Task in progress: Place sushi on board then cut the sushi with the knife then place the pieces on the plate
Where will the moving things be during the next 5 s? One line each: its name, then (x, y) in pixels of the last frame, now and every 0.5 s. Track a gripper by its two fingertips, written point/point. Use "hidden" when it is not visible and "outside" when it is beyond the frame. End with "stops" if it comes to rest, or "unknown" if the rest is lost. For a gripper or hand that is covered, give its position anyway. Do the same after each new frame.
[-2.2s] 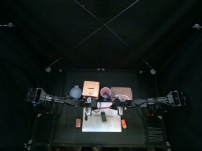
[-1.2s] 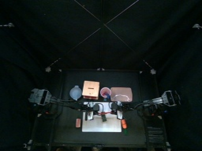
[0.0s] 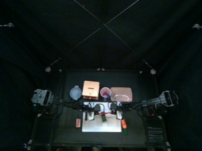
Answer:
robot's left gripper: (99, 114)/(99, 116) (99, 114)/(99, 116) (100, 110)/(99, 113) (100, 109)/(99, 111) (100, 109)/(100, 112) (100, 111)/(99, 113) (100, 110)/(100, 112) (100, 112)/(99, 114) (99, 113)/(99, 116) stops

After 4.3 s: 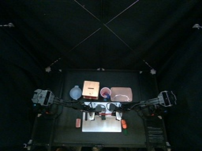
red knife: (107, 114) (107, 115) (107, 116) (107, 117) (107, 117) (107, 118) (107, 119) (107, 119) (106, 119) (106, 120) (106, 122)
dark green sushi piece: (103, 116) (103, 117) (103, 118) (103, 119) (103, 119) (103, 119) (103, 119) (103, 119) (103, 119) (103, 119) (103, 121)
dark green sushi piece: (104, 119) (103, 119) (103, 120) (103, 121) (103, 121) (103, 121) (103, 121) (103, 121) (103, 121) (103, 121) (103, 124)
robot's left gripper: (99, 113)/(99, 116) (99, 114)/(99, 116) (99, 115)/(99, 117) (99, 116)/(99, 119) (99, 115)/(99, 118) (99, 119)/(98, 121) (98, 120)/(98, 122) (98, 120)/(98, 122) stops
robot's right gripper: (111, 115)/(111, 114) (111, 115)/(111, 114) (111, 117)/(111, 116) (112, 119)/(112, 118) (112, 118)/(112, 118) (113, 120)/(113, 119) (113, 120)/(113, 120) (112, 121)/(112, 120) (112, 120)/(112, 120) (112, 122)/(112, 121) (112, 124)/(112, 123)

